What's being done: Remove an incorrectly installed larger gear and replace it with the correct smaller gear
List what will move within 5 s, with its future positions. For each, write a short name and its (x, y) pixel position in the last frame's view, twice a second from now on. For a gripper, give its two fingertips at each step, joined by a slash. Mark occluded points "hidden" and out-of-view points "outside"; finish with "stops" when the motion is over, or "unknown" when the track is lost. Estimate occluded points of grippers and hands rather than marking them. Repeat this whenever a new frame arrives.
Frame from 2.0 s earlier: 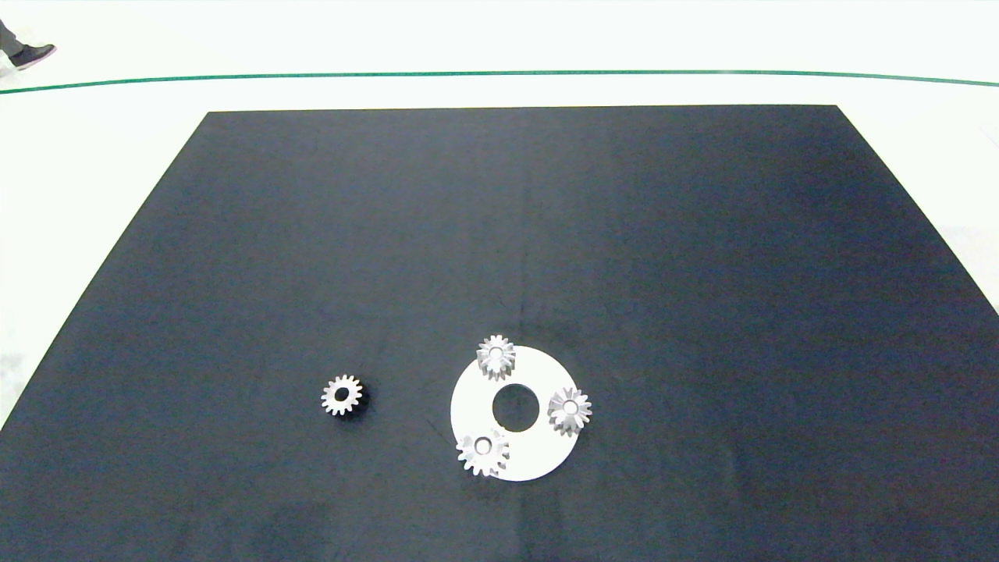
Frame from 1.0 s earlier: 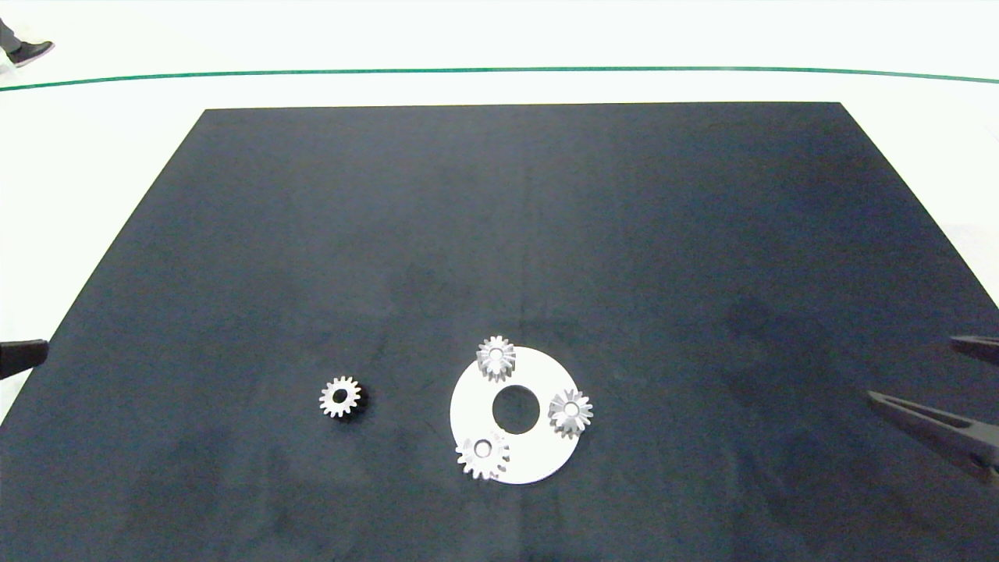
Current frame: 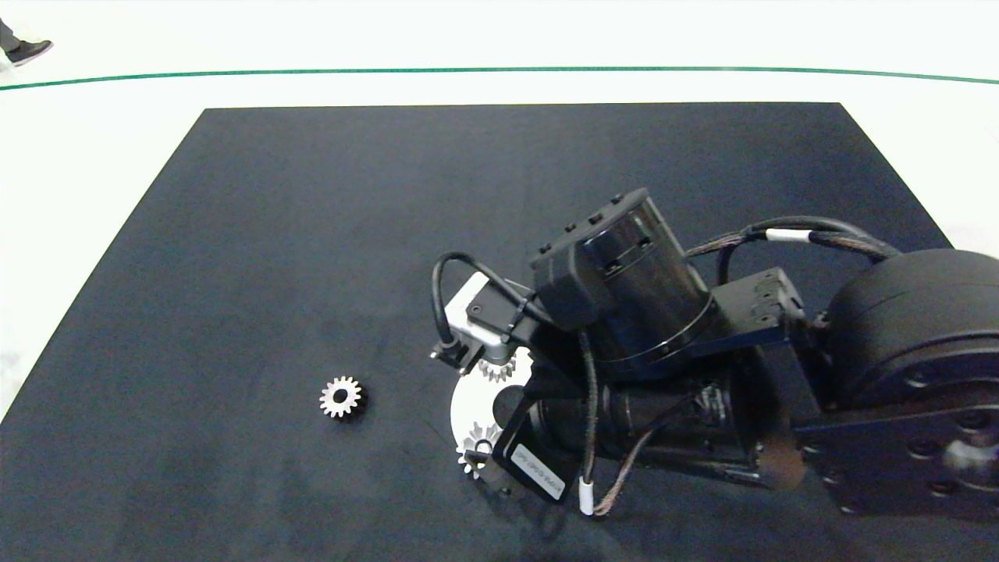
large silver gear: (482, 454) (482, 454) (482, 454) (482, 454) (482, 453) (484, 448) (547, 470) (633, 496) (705, 516) (697, 518) (696, 518)
robot's right gripper: (478, 448)/(540, 351) (446, 486)/(502, 386) (450, 487)/(497, 402) (460, 476)/(496, 409) (464, 472)/(492, 418) (471, 465)/(491, 425) (505, 445)/(519, 418) (671, 536)/(682, 505) (689, 519)/(702, 495) (658, 556)/(710, 466) (691, 520)/(754, 428)

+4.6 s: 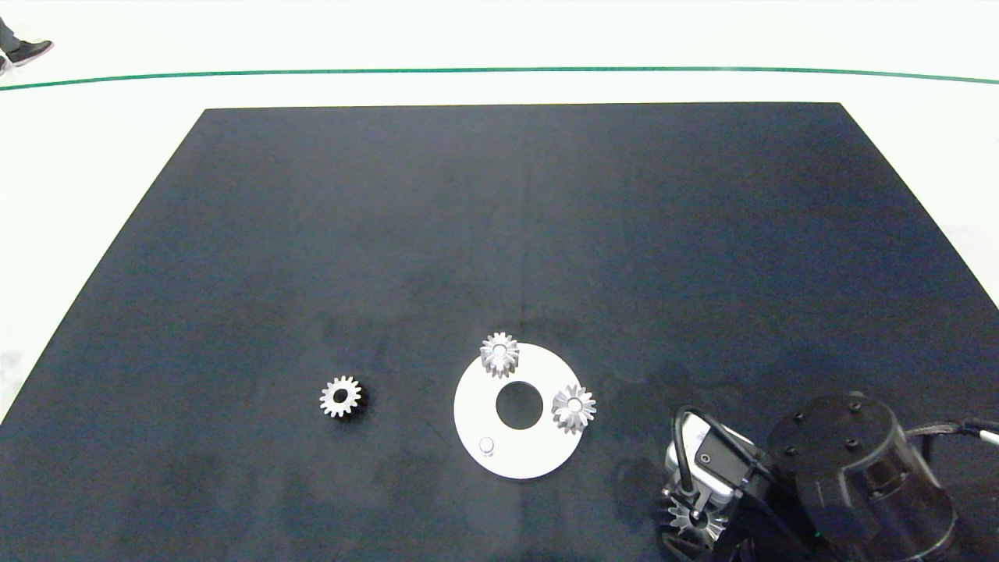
robot's left gripper: outside outside/(7, 361) (274, 313)/(362, 347) (341, 363)/(420, 403) (327, 374)/(406, 416) (307, 377)/(377, 409) (306, 386)/(363, 411) (315, 388)/(360, 408) (327, 396)/(359, 410) (332, 396)/(351, 404) (328, 397)/(337, 401)
robot's right gripper: (659, 552)/(712, 462) (709, 501)/(777, 409) (953, 390)/outside outside outside outside outside outside stops

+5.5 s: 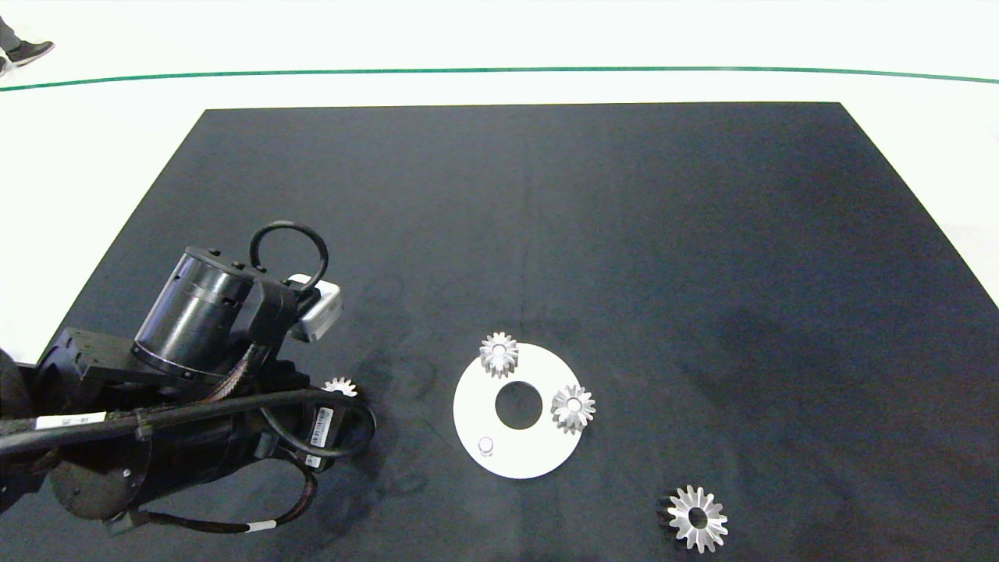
small silver gear: (340, 397) (340, 397) (340, 397) (340, 397) (340, 397) (344, 399) (348, 400) (353, 407) (364, 423) (387, 440) (427, 444)
robot's left gripper: (291, 385)/(377, 420) (296, 380)/(383, 414) (320, 377)/(404, 407) (319, 396)/(390, 421) (324, 396)/(383, 416) (329, 399)/(377, 414) (335, 402)/(371, 413) (341, 406)/(363, 413) (340, 409)/(351, 412) (387, 464)/(387, 464) (429, 452)/(429, 452)

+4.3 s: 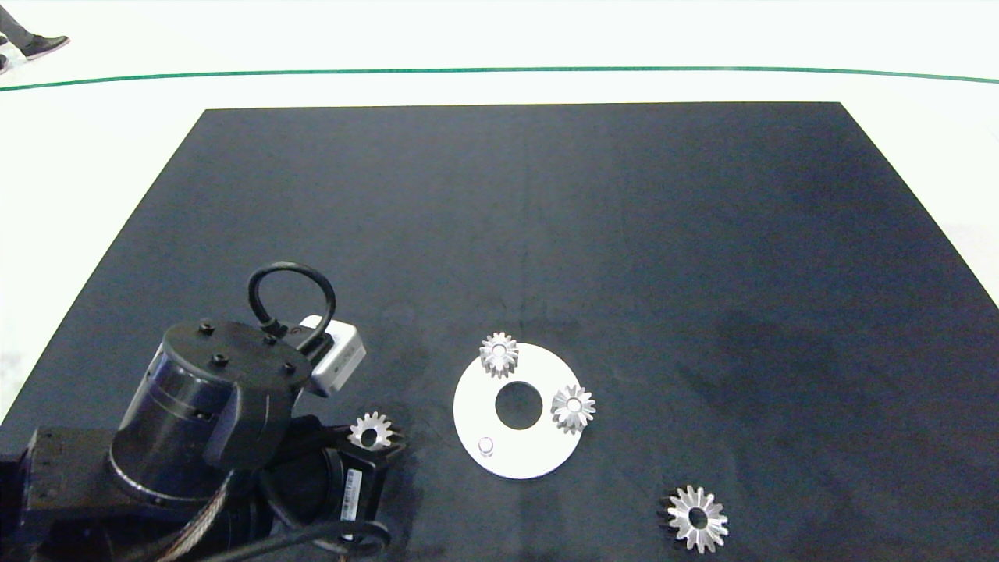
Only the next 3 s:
small silver gear: (372, 434) (416, 450) (449, 436) (478, 442) (484, 444) stops
robot's left gripper: (372, 439)/(375, 440) (416, 463)/(416, 463) (449, 446)/(449, 446) (479, 451)/(479, 451) (483, 450)/(483, 450) (455, 409)/(533, 481) (447, 411)/(525, 482)

